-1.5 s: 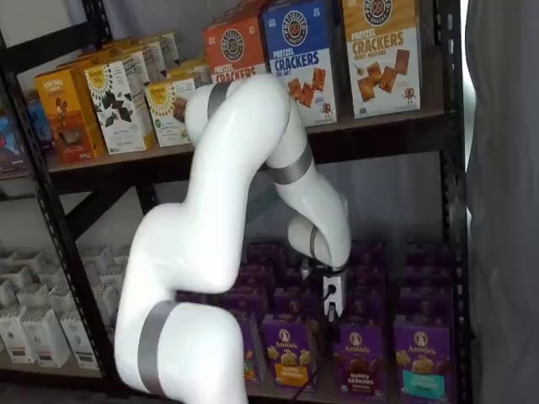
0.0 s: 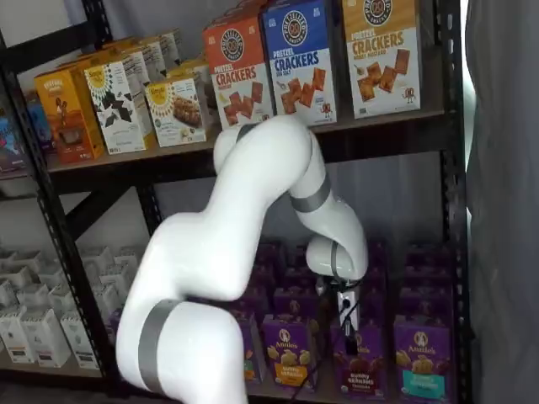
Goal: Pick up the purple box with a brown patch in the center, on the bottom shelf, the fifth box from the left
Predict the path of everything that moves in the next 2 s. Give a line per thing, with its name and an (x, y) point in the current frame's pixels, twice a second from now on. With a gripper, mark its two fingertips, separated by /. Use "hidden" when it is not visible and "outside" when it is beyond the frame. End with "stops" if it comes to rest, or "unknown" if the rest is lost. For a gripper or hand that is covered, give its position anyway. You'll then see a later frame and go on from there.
gripper: (351, 349)/(354, 326) (352, 348)/(353, 331) (351, 348)/(353, 333) (352, 346)/(353, 336) (348, 347)/(349, 337)

